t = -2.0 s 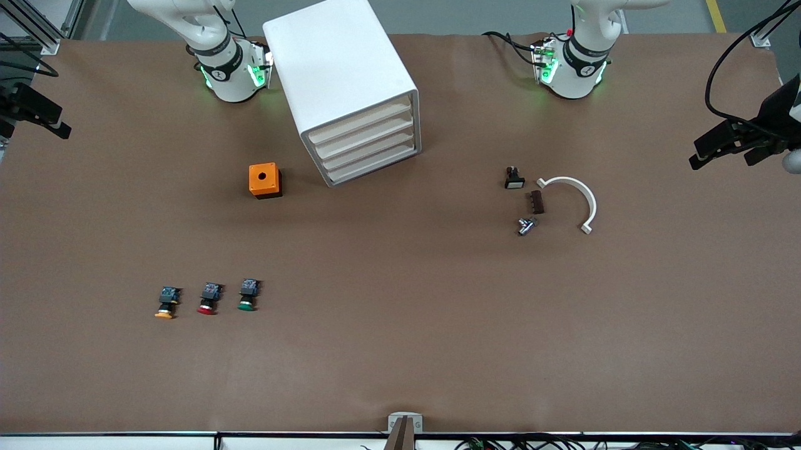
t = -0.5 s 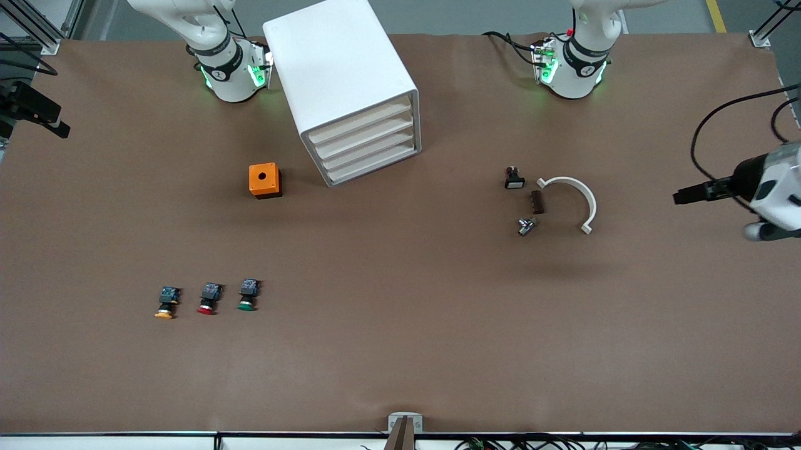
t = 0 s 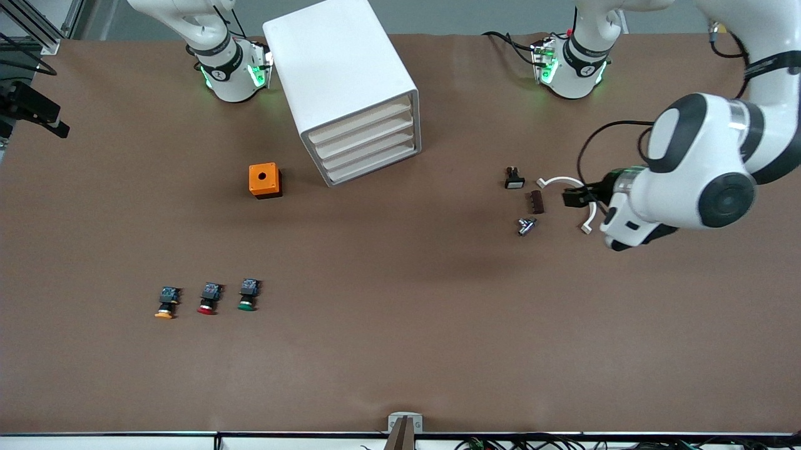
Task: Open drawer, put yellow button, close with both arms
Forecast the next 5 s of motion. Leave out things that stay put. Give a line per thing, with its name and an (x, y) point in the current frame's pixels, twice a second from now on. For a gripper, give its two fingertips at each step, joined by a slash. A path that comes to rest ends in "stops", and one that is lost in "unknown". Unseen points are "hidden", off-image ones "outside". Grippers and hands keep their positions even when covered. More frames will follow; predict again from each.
white cabinet drawer: (342, 77) (342, 77) (342, 77) (342, 77) (342, 77) (342, 77) (342, 77) (342, 77) (357, 111) (365, 130) (369, 140)
robot's left gripper: (571, 194)/(609, 181) (496, 189)/(519, 155) (453, 184)/(461, 151) (414, 157)/(417, 127) (397, 137)/(398, 117) (385, 118)/(385, 103) (380, 105)/(380, 100) (380, 106)/(380, 104) (393, 129)/(393, 127) (410, 155)/(410, 153) (414, 170)/(416, 153)
robot's right gripper: (12, 133)/(66, 133) (12, 133)/(66, 133) (12, 133)/(65, 134) (9, 134)/(63, 135) (8, 138)/(61, 139) (65, 216)/(110, 218) (107, 259)/(145, 262) (145, 285)/(177, 289) (153, 293)/(185, 297) (154, 294)/(185, 297) (163, 298)/(177, 300)

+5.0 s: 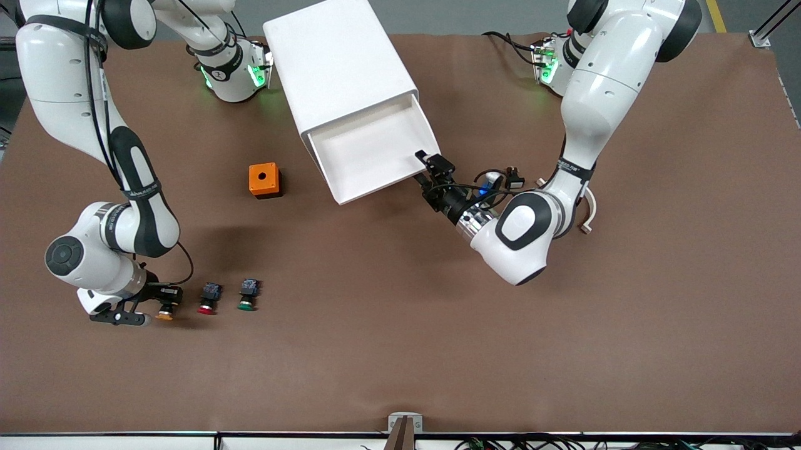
yellow push button: (168, 302) (157, 283) (170, 233) (235, 174) (318, 146) (371, 145) (386, 142) (392, 139) (393, 139) (393, 139) hidden
robot's left gripper: (414, 170)/(416, 153) (431, 205)/(448, 173) (445, 237)/(467, 207) (444, 253)/(472, 227) (448, 253)/(479, 229) (444, 249)/(476, 227) (442, 251)/(474, 228) (441, 250)/(473, 228) (434, 247)/(467, 226) (401, 225)/(435, 209) (374, 198)/(408, 183)
robot's right gripper: (163, 298)/(177, 300) (152, 281)/(167, 283) (158, 215)/(173, 222) (237, 160)/(252, 171) (325, 135)/(338, 147) (376, 135)/(386, 147) (389, 132)/(397, 144) (394, 128)/(404, 142) (362, 132)/(387, 159) (270, 162)/(305, 186) (160, 187)/(201, 202)

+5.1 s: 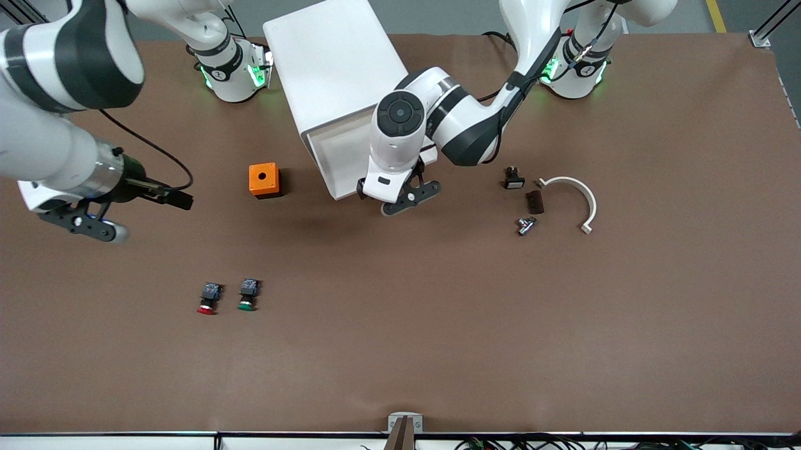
white cabinet drawer: (367, 135) (353, 104) (343, 80) stops
robot's left gripper: (371, 194)/(404, 179) (354, 171)/(385, 155) (345, 153)/(374, 135) (344, 150)/(371, 129) (350, 165)/(377, 143) (408, 186)/(441, 164) (526, 204)/(559, 181) (610, 194)/(653, 181) (658, 186)/(705, 180) (651, 178)/(696, 173) (667, 176)/(716, 171)
robot's right gripper: (147, 190)/(188, 204) (103, 192)/(148, 197) (58, 181)/(108, 181) (51, 180)/(101, 181) (37, 176)/(89, 178) (33, 163)/(86, 163) (29, 154)/(82, 155) (24, 148)/(77, 148) stops

